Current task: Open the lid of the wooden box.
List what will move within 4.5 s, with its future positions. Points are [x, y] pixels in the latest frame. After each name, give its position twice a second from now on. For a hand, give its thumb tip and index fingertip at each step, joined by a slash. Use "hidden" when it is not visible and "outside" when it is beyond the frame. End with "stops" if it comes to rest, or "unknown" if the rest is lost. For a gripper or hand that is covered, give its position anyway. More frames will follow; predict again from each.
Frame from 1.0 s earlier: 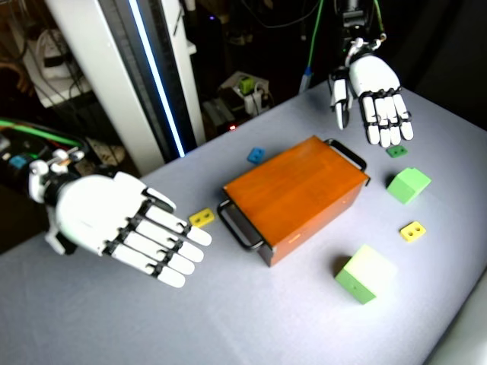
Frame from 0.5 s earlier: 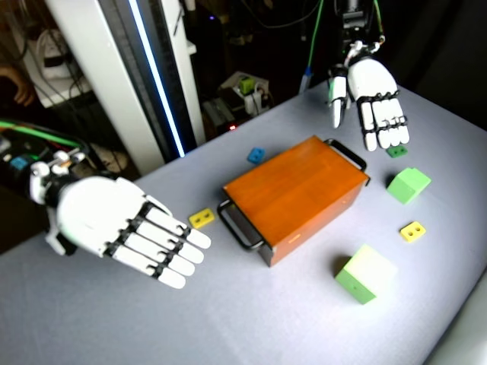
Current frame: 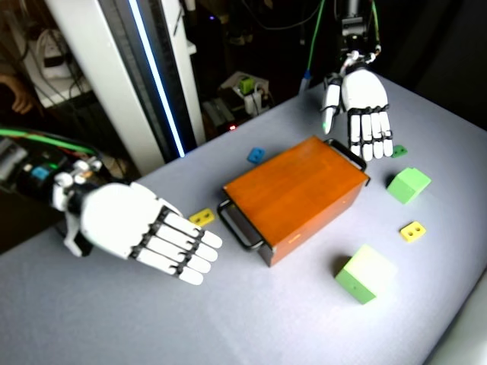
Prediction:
wooden box lid: [295, 192] [295, 192] [295, 192] [295, 191] [297, 190] [300, 188] [307, 188] [325, 194] [347, 222] [354, 255]
left robot hand: [184, 221]/[220, 243] [190, 225]/[231, 239] [192, 225]/[233, 239] [194, 226]/[235, 239] [195, 224]/[237, 238] [194, 218]/[239, 233] [193, 215]/[241, 230] [193, 218]/[247, 238] [193, 226]/[254, 250] [192, 227]/[256, 252]
right robot hand: [326, 132]/[355, 157] [320, 135]/[347, 158] [320, 135]/[347, 158] [320, 136]/[347, 159] [320, 135]/[348, 156] [322, 131]/[351, 148] [327, 129]/[359, 143] [336, 133]/[375, 143] [345, 140]/[387, 149] [348, 143]/[391, 154]

